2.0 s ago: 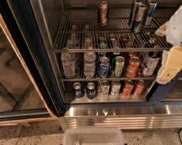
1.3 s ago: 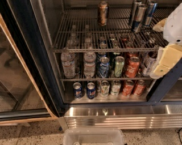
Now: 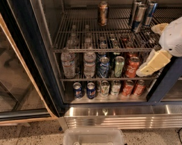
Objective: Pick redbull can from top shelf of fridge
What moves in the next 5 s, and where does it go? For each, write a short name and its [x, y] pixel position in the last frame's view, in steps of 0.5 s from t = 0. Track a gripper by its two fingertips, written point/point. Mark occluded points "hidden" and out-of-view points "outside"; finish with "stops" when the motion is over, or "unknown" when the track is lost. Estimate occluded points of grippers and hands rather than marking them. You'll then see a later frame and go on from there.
robot gripper with yellow fingers: [137, 74]/[152, 29] [130, 68]/[151, 27] [129, 63]/[152, 22] [127, 58]/[153, 20] [121, 47]/[154, 15] [116, 41]/[150, 6] [112, 38]/[146, 4] [111, 32]/[148, 5] [110, 25]/[150, 3] [108, 21]/[148, 4] [114, 20]/[155, 8]

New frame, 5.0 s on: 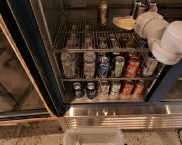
robot gripper with yellow fingers: [114, 20]/[155, 8] [112, 21]/[153, 10] [111, 24]/[151, 15] [112, 25]/[151, 17] [114, 24]/[152, 18] [116, 23]/[153, 18] [115, 22]/[152, 16] [118, 21]/[155, 15] [120, 19]/[155, 14] [122, 17]/[155, 14] [124, 17]/[155, 14]

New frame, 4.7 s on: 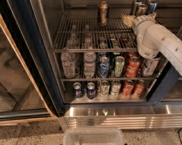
blue and silver Red Bull can: [139, 18] [139, 18] [139, 18] [139, 18] [140, 20] [142, 22] [145, 22] [147, 22] [149, 23] [151, 23] [154, 25]
robot gripper with yellow fingers: [123, 17]/[155, 14] [124, 17]/[155, 14] [128, 17]/[151, 15] [133, 16]/[147, 16] [133, 17]/[148, 17] [135, 19]/[150, 19] [137, 19]/[153, 19] [139, 18]/[155, 19] [141, 19]/[157, 20] [143, 20]/[158, 21] [145, 21]/[160, 23]

